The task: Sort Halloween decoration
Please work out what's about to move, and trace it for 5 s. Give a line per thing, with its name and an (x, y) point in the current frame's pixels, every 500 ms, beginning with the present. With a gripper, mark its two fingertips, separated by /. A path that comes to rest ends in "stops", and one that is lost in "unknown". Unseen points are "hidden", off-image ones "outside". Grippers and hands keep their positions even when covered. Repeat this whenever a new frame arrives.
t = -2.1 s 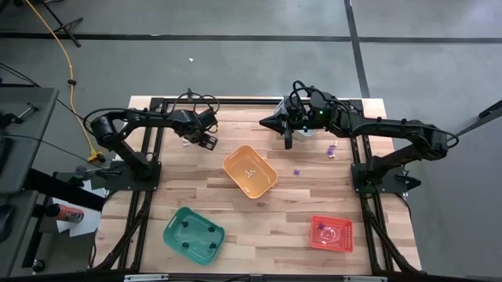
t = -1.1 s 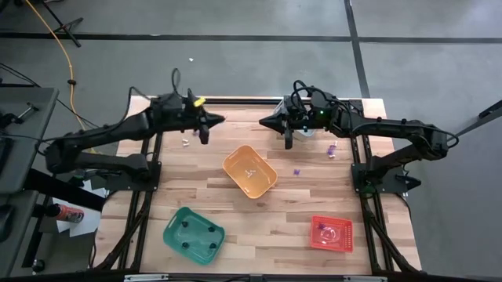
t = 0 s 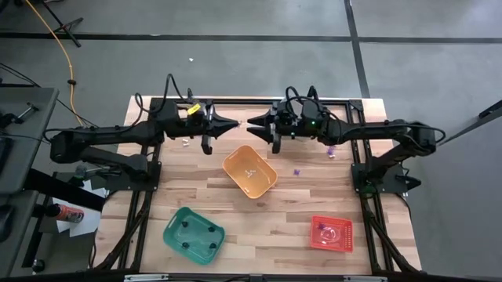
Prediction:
purple toy spider: (239, 123) (248, 128) (248, 129) (265, 134) (283, 144) (293, 161) hidden hidden hidden hidden (323, 234)
robot's left gripper: (238, 124)/(238, 124) (247, 128)/(247, 128) (248, 128)/(248, 128) (238, 127)/(238, 130) (218, 123)/(219, 129) (221, 124)/(223, 129) (222, 124)/(223, 130) (222, 124)/(223, 130) (222, 124)/(223, 130) (222, 124)/(223, 130) (223, 119)/(224, 126)
robot's right gripper: (248, 128)/(248, 121) (247, 136)/(247, 128) (247, 132)/(247, 130) (254, 125)/(254, 125) (283, 136)/(283, 136) (312, 197)/(312, 197) (336, 233)/(336, 233) (330, 235)/(330, 235) (326, 231)/(326, 231) (323, 233)/(331, 231) (292, 185)/(298, 180)

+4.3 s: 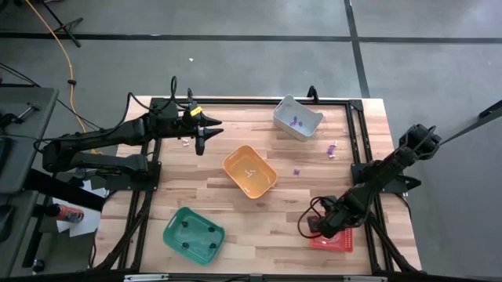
purple toy spider: hidden hidden hidden hidden hidden (201, 134) hidden hidden hidden hidden (235, 121)
robot's left gripper: (222, 124)/(223, 130) (222, 123)/(223, 129) (224, 113)/(225, 120) (235, 121)/(235, 128) (231, 125)/(231, 131) (223, 118)/(225, 122) (195, 128)/(199, 131) (198, 131)/(201, 135) (201, 134)/(201, 134) (215, 120)/(215, 120) (234, 121)/(234, 121)
robot's right gripper: (325, 231)/(328, 230) (308, 222)/(315, 217) (266, 141)/(269, 133) (264, 123)/(264, 116) (264, 125)/(264, 125) stops

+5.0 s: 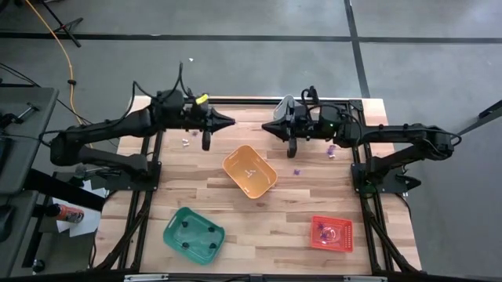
purple toy spider: (235, 121) (239, 121) (243, 123) (245, 125) (246, 121) (261, 125) hidden hidden hidden (326, 237) (326, 237)
robot's left gripper: (234, 121)/(234, 121) (236, 120)/(236, 120) (244, 126)/(244, 126) (244, 125)/(244, 125) (242, 125)/(242, 129) (218, 116)/(220, 125) (217, 110)/(220, 119) (219, 111)/(221, 120) (219, 111)/(221, 120) (219, 110)/(222, 119) (219, 108)/(222, 114)
robot's right gripper: (263, 126)/(263, 126) (261, 125)/(262, 124) (244, 130)/(247, 121) (245, 125)/(246, 125) (245, 127)/(245, 127) (263, 122)/(263, 122) (310, 215)/(310, 215) (334, 236)/(334, 236) (333, 235)/(335, 234) (322, 235)/(325, 231) (284, 139)/(285, 135)

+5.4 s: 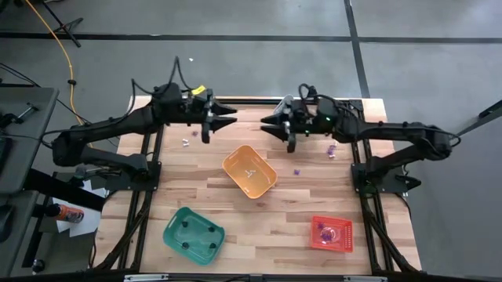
purple toy spider: (296, 172) (296, 172) (296, 172) (296, 172) hidden hidden hidden hidden (249, 123) hidden hidden
robot's left gripper: (236, 112)/(236, 120) (238, 125)/(238, 125) (238, 123)/(238, 123) (238, 120)/(238, 120) (237, 117)/(237, 117) (237, 117)/(237, 117) (228, 109)/(228, 109) (226, 111)/(226, 111) (235, 121)/(235, 122) (235, 120)/(235, 120) (232, 110)/(232, 110)
robot's right gripper: (261, 127)/(262, 121) (252, 127)/(253, 120) (254, 128)/(254, 127) (294, 159)/(296, 155) (294, 170)/(300, 166) (295, 172)/(300, 169) (291, 154)/(291, 154) (261, 117)/(261, 117) (249, 121)/(249, 121) (259, 162)/(259, 162) (335, 237)/(335, 237)

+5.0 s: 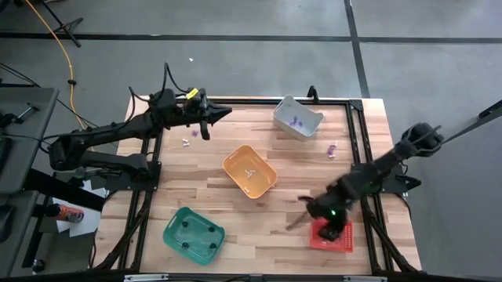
robot's left gripper: (232, 110)/(232, 110) (230, 105)/(230, 105) (230, 105)/(230, 105) (229, 104)/(230, 105) (224, 105)/(224, 106) (225, 109)/(225, 109) (227, 113)/(227, 113) (227, 110)/(227, 110) (196, 108)/(200, 110) (189, 129)/(197, 131) (190, 134)/(197, 136)
robot's right gripper: (335, 237)/(335, 237) (330, 236)/(331, 236) (327, 233)/(333, 233) (312, 240)/(314, 237) (269, 160)/(269, 159) (255, 116)/(255, 116) (255, 117)/(255, 117) (255, 117)/(255, 117) (255, 117)/(255, 117) (251, 120)/(251, 120) (251, 120)/(251, 120)

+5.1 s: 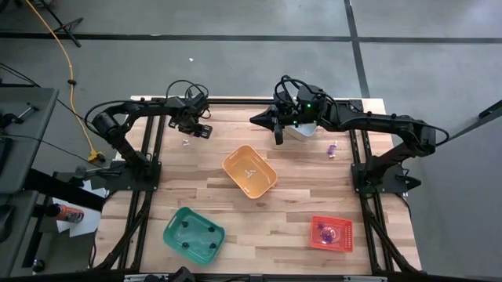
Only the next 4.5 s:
robot's left gripper: (191, 134)/(196, 136) (200, 122)/(200, 122) (194, 119)/(195, 119) (196, 129)/(201, 131) (199, 132)/(200, 132) (210, 117)/(210, 117) (198, 115)/(198, 115) (198, 114)/(204, 116) (199, 120)/(205, 122) (199, 113)/(203, 115)

